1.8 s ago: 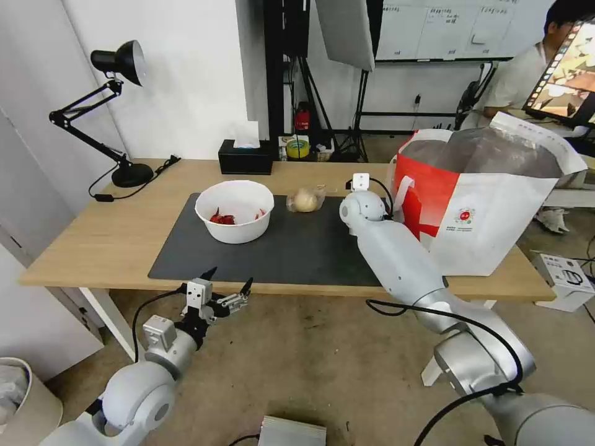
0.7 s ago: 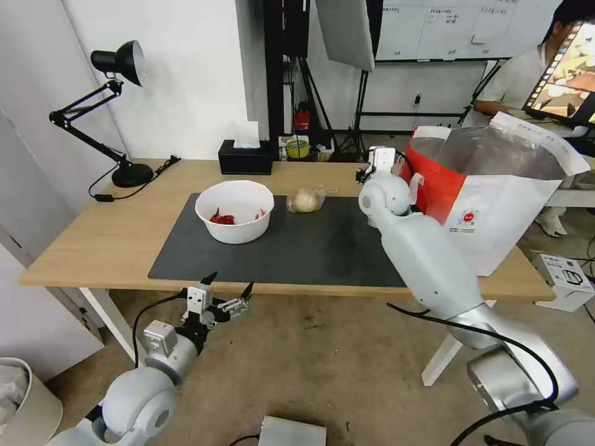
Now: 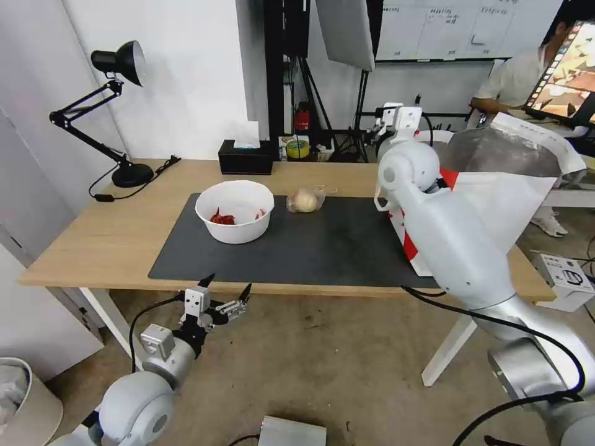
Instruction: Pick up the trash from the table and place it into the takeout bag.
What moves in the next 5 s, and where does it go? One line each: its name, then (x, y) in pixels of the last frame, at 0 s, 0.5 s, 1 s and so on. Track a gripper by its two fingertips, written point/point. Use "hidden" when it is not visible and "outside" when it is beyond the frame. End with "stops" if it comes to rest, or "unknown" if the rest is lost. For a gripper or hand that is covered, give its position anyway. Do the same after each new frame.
robot's left gripper: (212, 276)/(251, 286) (196, 279)/(237, 287) (194, 278)/(235, 285) (197, 279)/(238, 287) (200, 278)/(241, 286) (203, 275)/(245, 285) (213, 272)/(253, 283) stops
robot's right gripper: (379, 122)/(379, 122) (405, 99)/(405, 99) (457, 129)/(457, 129) (467, 149)/(454, 148) (491, 148)/(451, 145) (509, 151)/(459, 147) (502, 166)/(455, 159) (486, 167)/(441, 157) (467, 161)/(426, 142) (466, 158)/(426, 137) (476, 146)/(433, 129)

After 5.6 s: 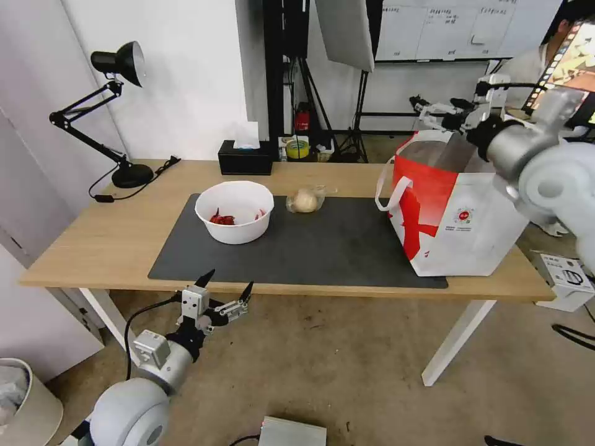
robot's left gripper: (212, 272)/(253, 284) (214, 272)/(254, 284) (214, 272)/(254, 283) (213, 275)/(253, 286) (211, 275)/(252, 285) (211, 276)/(251, 286) (213, 279)/(253, 289) (213, 280)/(253, 290) (207, 278)/(248, 288) (204, 283)/(245, 292) (203, 284)/(244, 293)
robot's right gripper: (450, 101)/(410, 101) (429, 113)/(396, 128) (400, 153)/(368, 177) (409, 200)/(370, 217) (424, 249)/(383, 259) (431, 273)/(390, 279) (431, 280)/(391, 286) (415, 259)/(378, 266) (385, 208)/(352, 213) (349, 192)/(317, 195) (332, 181)/(301, 184)

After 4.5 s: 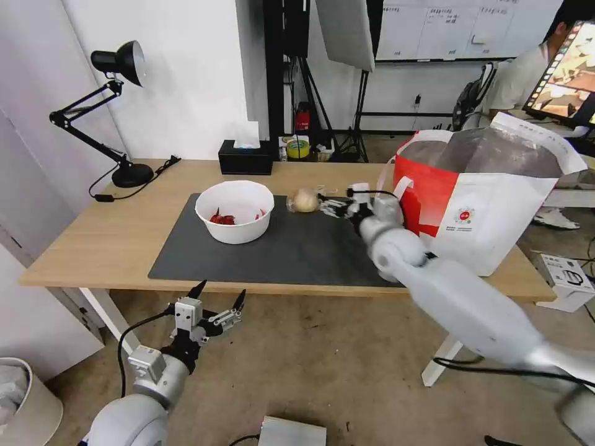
plastic-wrapped bun: (306, 200) (306, 200) (306, 200) (304, 199) (310, 175) (317, 144) (363, 110) (444, 103) (482, 134) (496, 144) hidden
robot's left gripper: (204, 283)/(245, 292) (203, 284)/(244, 293) (202, 285)/(243, 293) (200, 289)/(241, 297) (202, 289)/(243, 297) (203, 289)/(244, 297) (191, 297)/(234, 303) (197, 294)/(240, 302) (208, 290)/(250, 300) stops
robot's right gripper: (349, 192)/(317, 195) (332, 181)/(301, 184) (321, 189)/(292, 195) (318, 198)/(291, 204) (317, 201)/(304, 203) (310, 165)/(307, 166) (353, 107)/(350, 108) (454, 108)/(451, 109) (497, 144)/(491, 144) (521, 149)/(484, 152) (534, 149)/(477, 154)

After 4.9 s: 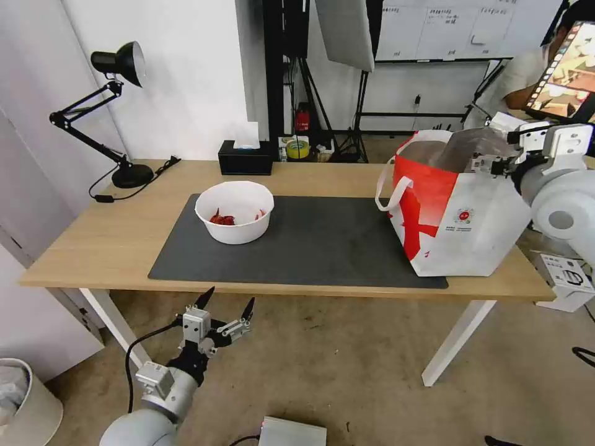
robot's left gripper: (212, 289)/(254, 299) (211, 287)/(253, 297) (202, 288)/(245, 296) (187, 296)/(232, 302) (184, 294)/(229, 301) (173, 273)/(219, 278) (163, 220)/(206, 226) (182, 197)/(215, 195) (184, 207)/(218, 205) (184, 219)/(217, 216) (195, 218)/(214, 216)
robot's right gripper: (533, 150)/(476, 155) (480, 130)/(434, 130) (396, 177)/(361, 188) (380, 246)/(346, 260) (388, 272)/(352, 285) stops

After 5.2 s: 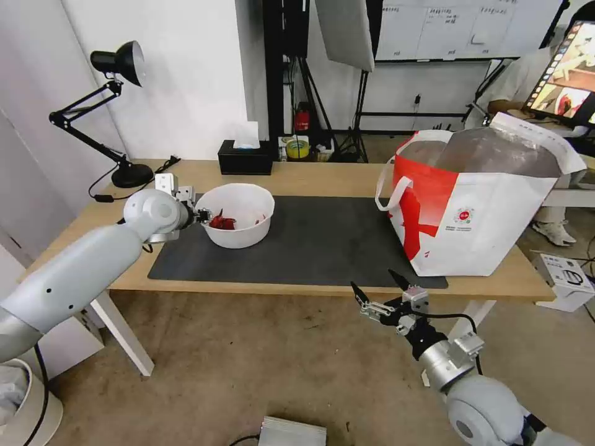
white bowl with crayfish shells: (235, 216) (260, 184) (285, 153) (310, 122) (352, 108) (386, 96) (419, 88) (454, 85) (458, 105) (463, 123) (464, 144)
robot's left gripper: (199, 219)/(210, 218) (216, 205)/(216, 205) (232, 165)/(232, 165) (277, 107)/(277, 106) (329, 91)/(329, 91) (341, 93)/(341, 93) (368, 89)/(368, 89) (398, 83)/(399, 83) (405, 89)/(405, 89) (400, 100)/(400, 100) (423, 117)/(423, 117)

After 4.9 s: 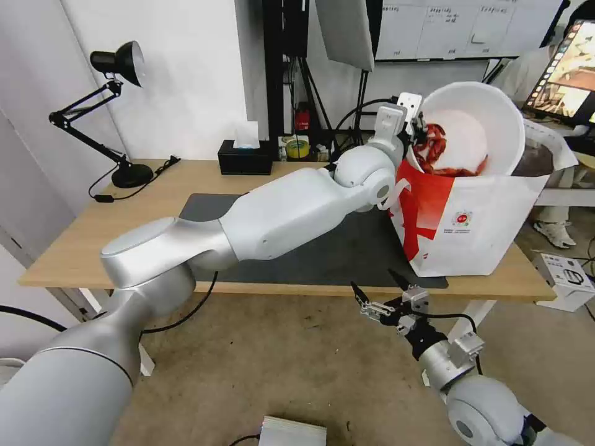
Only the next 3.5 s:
white bowl with crayfish shells: (467, 137) (452, 172) (445, 185) stops
robot's left gripper: (421, 111)/(421, 111) (414, 132)/(423, 134) (395, 130)/(428, 138) (319, 136)/(359, 146) (225, 187)/(262, 192) (182, 226)/(223, 230) (170, 266)/(212, 267) (168, 269)/(210, 270)

